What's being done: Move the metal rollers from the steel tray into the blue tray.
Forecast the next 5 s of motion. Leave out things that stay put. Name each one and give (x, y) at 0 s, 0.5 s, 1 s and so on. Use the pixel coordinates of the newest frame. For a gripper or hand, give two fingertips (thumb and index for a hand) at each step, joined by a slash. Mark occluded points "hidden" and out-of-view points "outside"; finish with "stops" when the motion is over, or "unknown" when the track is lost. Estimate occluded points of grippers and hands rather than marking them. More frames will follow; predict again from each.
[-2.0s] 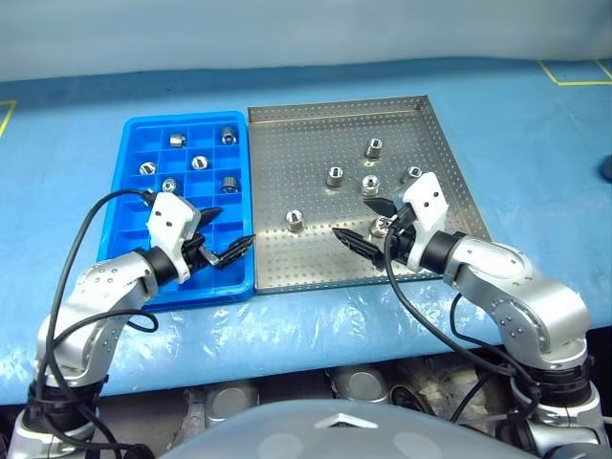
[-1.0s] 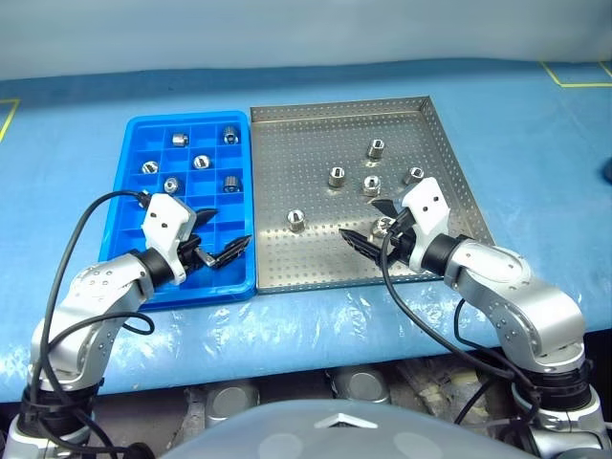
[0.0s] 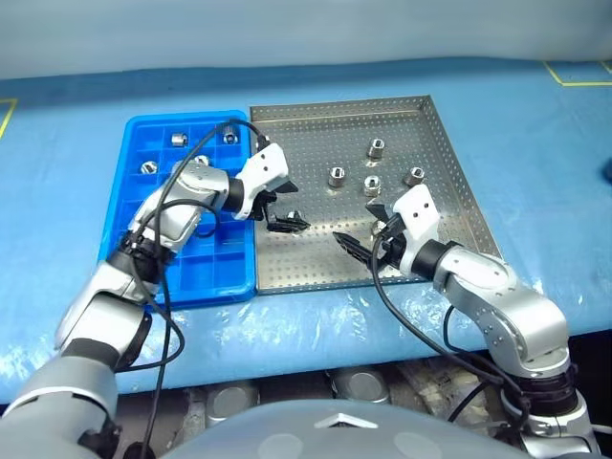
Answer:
metal roller: (295, 221) (286, 221) (274, 179) (144, 186) (142, 205) hidden (108, 239) (103, 244) (110, 238) hidden (150, 212)
metal roller: (337, 177) (326, 176) (327, 176) (347, 179) (343, 178) (333, 176) (313, 174) (301, 176) (221, 145) (178, 183) (178, 235)
metal roller: (372, 186) (361, 183) (361, 183) (382, 188) (378, 187) (368, 185) (347, 181) (337, 179) (344, 180) hidden (382, 188)
metal roller: (382, 228) (374, 226) hidden (394, 230) (390, 229) (381, 226) (362, 222) (354, 219) hidden (380, 226) (394, 230)
metal roller: (377, 148) (364, 146) (365, 146) (388, 152) (383, 151) (371, 148) (348, 143) (338, 142) (345, 143) (370, 148) (386, 152)
metal roller: (414, 177) (403, 173) (404, 173) (426, 182) (420, 180) (409, 176) (387, 169) (377, 166) (384, 168) (408, 176) (425, 182)
left gripper: (298, 189)/(311, 226) (290, 209)/(295, 230) (278, 166)/(295, 185) (132, 180)/(162, 179) (153, 185)/(181, 187) (245, 126)/(288, 142) (295, 157)/(324, 163) (297, 168)/(316, 170) (212, 136)/(241, 140) (165, 178)/(196, 178) (164, 232)/(190, 230)
right gripper: (332, 232)/(365, 206) (337, 231)/(372, 208) (299, 218)/(334, 188) (232, 244)/(258, 200) (248, 242)/(274, 201) (284, 228)/(315, 195) (304, 223)/(338, 195) (307, 218)/(343, 192) (282, 218)/(316, 187) (260, 222)/(290, 186) (247, 230)/(273, 191)

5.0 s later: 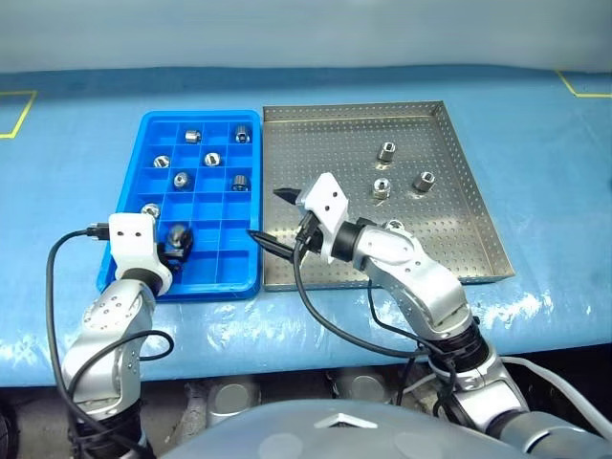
metal roller: (150, 212) hidden (129, 226) (103, 244) (98, 249) (111, 237) (169, 202) (169, 202) (157, 209) (141, 218) (125, 228)
metal roller: (178, 235) hidden (159, 253) (137, 271) (132, 274) hidden (193, 233) (193, 233) (182, 240) (169, 247) (155, 255)
metal roller: (382, 188) (380, 187) (361, 183) (337, 179) (329, 179) (222, 134) (133, 235) (153, 258) (146, 266) (131, 279) (117, 292)
metal roller: (394, 230) (392, 229) (374, 225) (354, 218) (350, 217) hidden (408, 238) (409, 238) (399, 234) (386, 230) (373, 225)
metal roller: (386, 152) (384, 151) (364, 146) (337, 142) (332, 141) (346, 143) (407, 158) (408, 159) (394, 155) (377, 150) (360, 145)
metal roller: (425, 182) (422, 181) (403, 173) (376, 165) (371, 164) (384, 167) (444, 190) (445, 191) (431, 186) (415, 179) (398, 172)
left gripper: (164, 232)/(190, 230) (206, 150)/(257, 163) (308, 158)/(344, 169) (330, 165)/(357, 176) (323, 171)/(341, 176) (209, 126)/(239, 129) (118, 229)/(153, 227) (134, 246)/(164, 241) (173, 234)/(219, 237) (231, 227)/(271, 245) (290, 220)/(322, 253)
right gripper: (247, 230)/(273, 191) (291, 229)/(321, 198) (334, 229)/(372, 207) (331, 227)/(370, 206) (327, 224)/(366, 201) (274, 224)/(307, 188) (217, 259)/(237, 211) (231, 264)/(251, 220) (274, 252)/(293, 214) (317, 241)/(334, 212) (361, 230)/(375, 210)

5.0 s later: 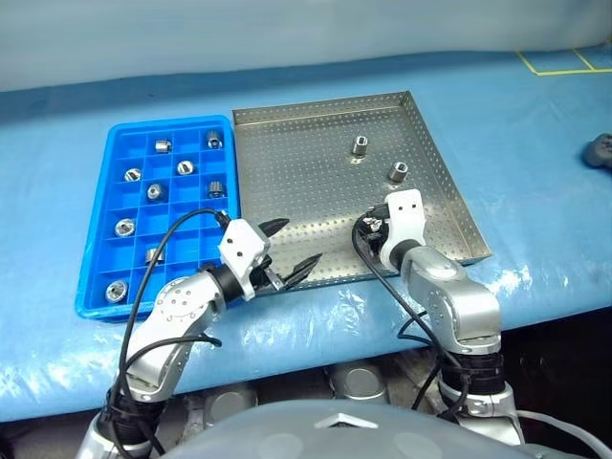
metal roller: (125, 228) (148, 215) (174, 200) (184, 196) (174, 202) (147, 215) stops
metal roller: (155, 255) (175, 244) (197, 231) (206, 229) (207, 229) hidden (171, 245) (174, 243) hidden hidden hidden
metal roller: (117, 292) (137, 277) (159, 259) (167, 254) (159, 260) (136, 277) stops
metal roller: (373, 225) (310, 203) (232, 177) (241, 193) (234, 200) (209, 206) stops
metal roller: (360, 145) (385, 153) (415, 161) (427, 165) (427, 165) hidden hidden hidden hidden hidden hidden
metal roller: (398, 172) (423, 182) (451, 194) (462, 200) (452, 195) (424, 182) (421, 180) (426, 182) stops
left gripper: (290, 220)/(322, 253) (215, 220)/(259, 238) (128, 223)/(185, 223) (136, 217)/(193, 217) (164, 202)/(217, 209) (204, 188)/(251, 200) (228, 199)/(273, 216) (229, 206)/(274, 224) (229, 207)/(274, 225) (222, 205)/(267, 222) (225, 204)/(270, 221)
right gripper: (361, 230)/(375, 210) (301, 212)/(314, 193) (225, 189)/(237, 168) (227, 199)/(245, 181) (265, 182)/(291, 163) (337, 143)/(389, 140) (358, 146)/(411, 152) (368, 153)/(403, 160) (369, 154)/(399, 161) (366, 152)/(398, 158) (365, 154)/(408, 163)
hand on the left: outside outside outside outside outside outside (0, 320)/(50, 297) (3, 297)/(76, 282) (0, 387)/(3, 370) outside outside

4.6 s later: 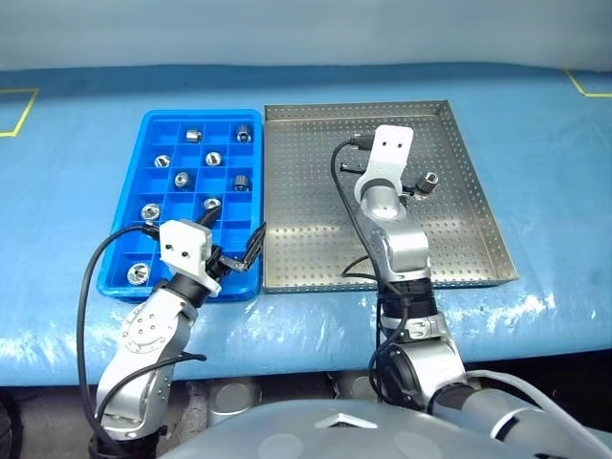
metal roller: (151, 212) (147, 214) (143, 217) (143, 216) (143, 216) (145, 215) (147, 214) (154, 210) (167, 203) (169, 202) (154, 208)
metal roller: hidden hidden (169, 247) (170, 246) (169, 246) hidden hidden hidden (190, 235) (195, 232) hidden
metal roller: (139, 274) (135, 277) (132, 280) (132, 280) (132, 280) (133, 278) (135, 276) (141, 272) (153, 262) (154, 262) (141, 272)
metal roller: (212, 206) (208, 206) (204, 207) (205, 208) (204, 208) (206, 207) (209, 206) (215, 205) (227, 200) (229, 200) (216, 203)
metal roller: hidden hidden (378, 121) (375, 124) (376, 123) hidden hidden hidden (388, 172) (388, 188) (377, 185)
metal roller: (427, 183) (425, 182) (423, 181) (422, 180) (421, 178) hidden hidden hidden (253, 184) (243, 231) (236, 237)
left gripper: (221, 205)/(266, 222) (227, 203)/(271, 221) (232, 202)/(275, 220) (232, 204)/(275, 221) (230, 207)/(272, 224) (225, 210)/(267, 225) (218, 211)/(262, 226) (196, 218)/(243, 229) (159, 238)/(211, 243) (169, 238)/(220, 246) (208, 211)/(254, 230)
right gripper: (365, 155)/(402, 161) (365, 153)/(409, 163) (365, 151)/(417, 166) (379, 145)/(433, 160) (389, 154)/(440, 176) (386, 153)/(428, 172) (376, 148)/(407, 160) (328, 142)/(349, 138) (247, 195)/(261, 175) (247, 229)/(262, 209) (294, 168)/(318, 155)
hand on the right: outside outside outside outside outside outside outside (414, 127)/(409, 117) (411, 209)/(409, 192) (535, 327)/(537, 314) outside

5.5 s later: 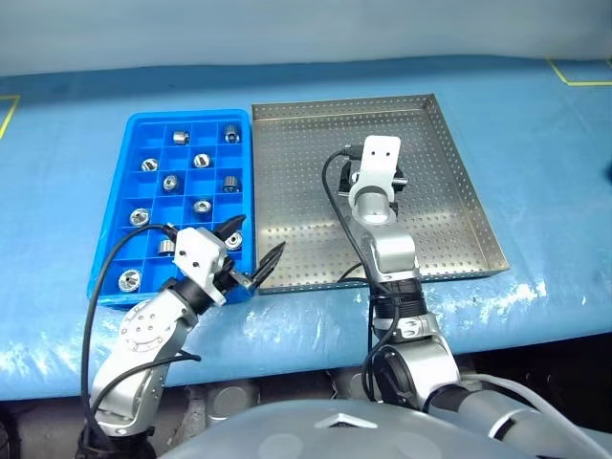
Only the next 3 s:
metal roller: (140, 217) (137, 219) (147, 213) (175, 199) (188, 193) (161, 208) (133, 223)
metal roller: (167, 247) (165, 249) hidden (198, 230) (209, 226) hidden hidden
metal roller: (129, 280) (127, 282) (135, 275) (159, 257) (170, 251) (146, 268) (122, 286)
metal roller: (202, 208) (200, 208) (203, 208) hidden (246, 194) hidden hidden
metal roller: hidden hidden hidden (212, 227) (232, 251) (213, 263) (193, 274)
metal roller: (232, 240) hidden (231, 240) hidden hidden hidden (221, 245)
left gripper: (246, 215)/(285, 242) (255, 222)/(294, 250) (199, 220)/(245, 235) (146, 252)/(202, 256) (150, 245)/(207, 251) (173, 215)/(223, 226) (195, 186)/(240, 202)
right gripper: (344, 165)/(400, 170) (352, 177)/(382, 181) (278, 180)/(295, 162) (201, 237)/(220, 216) (217, 256)/(235, 227) (263, 236)/(290, 209) (309, 215)/(344, 192)

